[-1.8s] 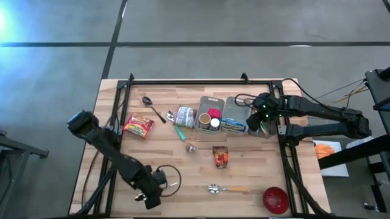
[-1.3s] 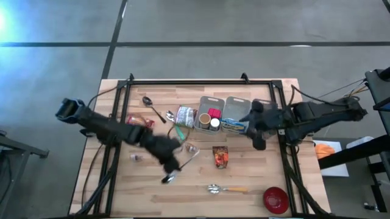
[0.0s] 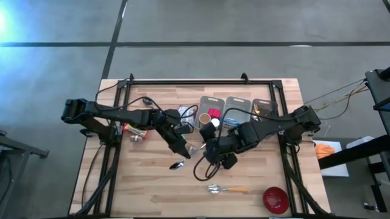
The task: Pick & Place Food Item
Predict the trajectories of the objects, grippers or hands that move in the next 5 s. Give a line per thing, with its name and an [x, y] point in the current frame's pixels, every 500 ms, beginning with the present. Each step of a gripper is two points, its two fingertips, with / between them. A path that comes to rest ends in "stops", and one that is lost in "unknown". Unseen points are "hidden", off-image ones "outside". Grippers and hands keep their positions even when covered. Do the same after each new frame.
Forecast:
silver spoon: [186, 159] [186, 159] [187, 158] [202, 149] [216, 129] [232, 117] [248, 106] [255, 107] [258, 111] [259, 116] [260, 118]
robot's left gripper: [189, 159]/[189, 159] [190, 159]/[190, 159] [191, 158]/[191, 159] [198, 149]/[198, 149] [192, 115]/[191, 116] [184, 111]/[183, 112] [179, 109]/[178, 110] [173, 108]/[172, 109] stops
robot's right gripper: [210, 152]/[203, 142] [207, 147]/[205, 145] [206, 148]/[206, 148] [208, 150]/[208, 150] [216, 139]/[216, 139] [234, 119]/[234, 119] [258, 117]/[258, 117] [266, 121]/[266, 121] [269, 126]/[269, 125] [270, 128]/[270, 128] [269, 131]/[269, 131]

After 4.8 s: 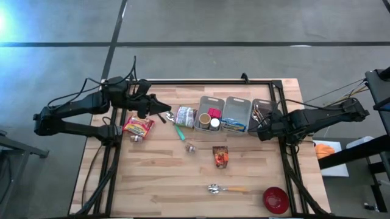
robot's left gripper: [172, 108]/[171, 109] [172, 107]/[171, 108] [172, 107]/[171, 108] [172, 107]/[171, 108] [172, 108]/[171, 109] [172, 108]/[171, 109] [172, 108]/[171, 109] [172, 108]/[171, 108] [168, 113]/[169, 114] [161, 119]/[164, 120] [158, 121]/[161, 123]
robot's right gripper: [269, 131]/[269, 131] [269, 132]/[269, 132] [268, 129]/[268, 129] [266, 128]/[266, 128] [265, 129]/[265, 129] [264, 130]/[265, 130] [263, 131]/[266, 129] [262, 132]/[269, 128] [263, 129]/[266, 127] [257, 126]/[259, 125] [253, 121]/[255, 120]

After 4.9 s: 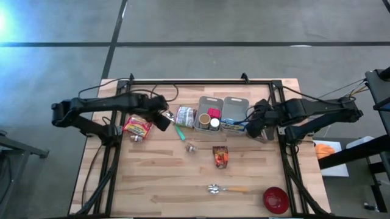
red and yellow food packet: [139, 125] [139, 125] [138, 125] [138, 125] [138, 125] [137, 126] [135, 127] [138, 131] [149, 130] [161, 130] [175, 132]
small clear spice jar: [136, 139] [136, 139] [136, 139] [136, 139] [136, 138] [136, 140] [135, 144] [133, 149] [132, 153] [132, 158] [131, 159]
robot's left gripper: [158, 119]/[161, 121] [156, 125]/[158, 128] [152, 123]/[157, 130] [152, 120]/[156, 128] [152, 118]/[154, 127] [152, 120]/[153, 126] [151, 126]/[151, 126] [153, 128]/[153, 128] [157, 123]/[157, 123] [164, 122]/[164, 122] [176, 123]/[176, 123]
robot's right gripper: [254, 121]/[255, 119] [253, 123]/[255, 122] [253, 124]/[255, 123] [251, 125]/[253, 123] [250, 126]/[252, 125] [250, 126]/[252, 125] [250, 127]/[252, 125] [250, 127]/[251, 125] [248, 127]/[250, 125] [226, 126]/[228, 123] [200, 136]/[201, 125]

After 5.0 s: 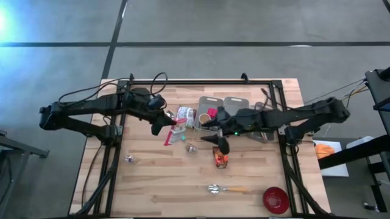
red and yellow food packet: [175, 132] [179, 134] [181, 135] [179, 137] [179, 137] [179, 139] [189, 127] [213, 109] [224, 104] [231, 107] [234, 110]
robot's left gripper: [176, 123]/[176, 123] [178, 127]/[178, 127] [181, 128]/[181, 128] [181, 128]/[181, 128] [181, 128]/[181, 128] [182, 128]/[181, 131] [181, 121]/[179, 125] [176, 117]/[173, 121] stops
robot's right gripper: [200, 136]/[201, 125] [182, 136]/[182, 124] [178, 138]/[178, 126] [178, 135]/[178, 128] [178, 132]/[178, 131] [178, 132]/[178, 132] [185, 122]/[185, 122] [212, 100]/[212, 100] [225, 95]/[226, 95] [228, 101]/[228, 101] [231, 106]/[232, 105]

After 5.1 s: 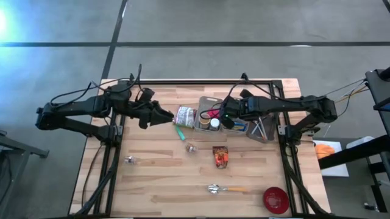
robot's left gripper: [174, 116]/[173, 120] [174, 116]/[173, 119] [174, 116]/[173, 119] [174, 116]/[173, 119] [174, 116]/[173, 119] [174, 116]/[173, 119] [174, 116]/[173, 120] [169, 122]/[171, 125] [153, 119]/[158, 121] [153, 111]/[157, 111] [154, 107]/[158, 106]
robot's right gripper: [231, 107]/[231, 107] [229, 112]/[229, 112] [226, 117]/[226, 116] [225, 120]/[226, 117] [221, 123]/[225, 117] [224, 122]/[228, 117] [219, 117]/[224, 112] [224, 117]/[228, 112] [227, 132]/[230, 125] [225, 133]/[228, 127] [225, 135]/[228, 128]

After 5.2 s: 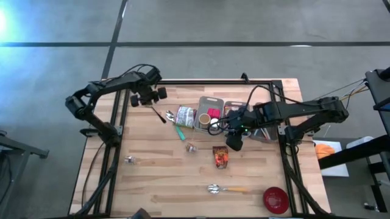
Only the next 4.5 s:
black spoon: [153, 108] [153, 108] [153, 108] [155, 108] [157, 109] [165, 106] [174, 103] [183, 99] [188, 99] [191, 99]
robot's left gripper: [152, 105]/[156, 104] [152, 111]/[156, 109] [152, 111]/[156, 109] [155, 111]/[155, 111] [157, 110]/[157, 110] [162, 104]/[162, 104] [177, 98]/[177, 98] [184, 103]/[184, 103] [190, 102]/[190, 102] [193, 103]/[193, 103]
robot's right gripper: [225, 136]/[228, 129] [225, 138]/[227, 131] [227, 145]/[229, 137] [227, 145]/[229, 138] [226, 144]/[228, 136] [220, 135]/[223, 129] [204, 125]/[207, 119] [198, 115]/[200, 110] [191, 113]/[193, 109] [190, 114]/[191, 109]

